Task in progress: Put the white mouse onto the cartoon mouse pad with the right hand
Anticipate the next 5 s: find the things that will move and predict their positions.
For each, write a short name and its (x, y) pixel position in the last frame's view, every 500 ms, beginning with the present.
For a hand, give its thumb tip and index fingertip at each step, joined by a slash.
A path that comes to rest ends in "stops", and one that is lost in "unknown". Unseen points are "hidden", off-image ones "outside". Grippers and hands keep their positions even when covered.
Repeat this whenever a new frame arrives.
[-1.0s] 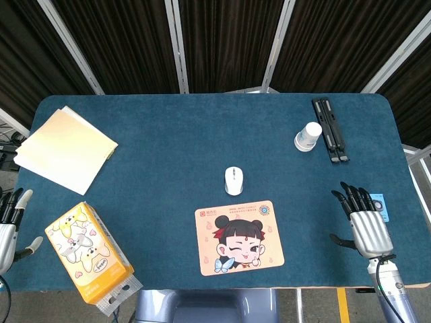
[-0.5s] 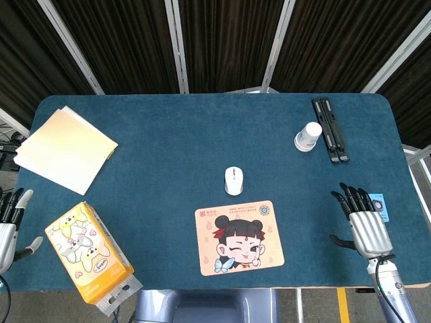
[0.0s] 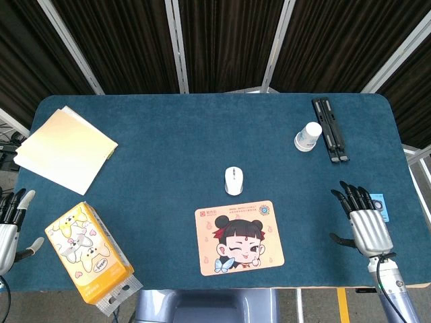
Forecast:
right robot hand: (330, 235)/(331, 190) (329, 231)/(330, 187) (306, 212)/(295, 174) (269, 205)/(255, 168) (258, 195)/(244, 159) (253, 193)/(240, 157) (242, 192)/(232, 158) (229, 189)/(218, 155) (227, 187)/(216, 153) (234, 194)/(219, 162) (237, 193)/(224, 166)

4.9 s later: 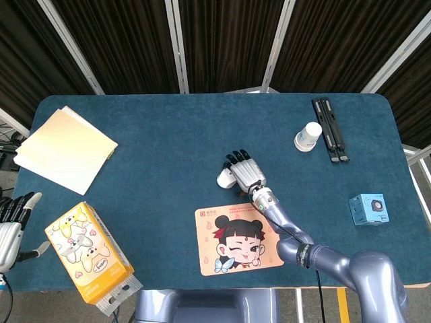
white computer mouse: (228, 176) (229, 176) (225, 176) (218, 181) (221, 209) (226, 232) (230, 235) (232, 237) (234, 238) (235, 236) (236, 235)
right robot hand: (238, 194)/(224, 166) (236, 191)/(224, 166) (231, 189)/(220, 166) (226, 194)/(212, 170) (231, 221)/(214, 199) (234, 243)/(218, 222) (237, 245)/(221, 225) (239, 245)/(223, 228) (241, 246)/(225, 230) (247, 243)/(224, 222) (264, 231)/(237, 204)

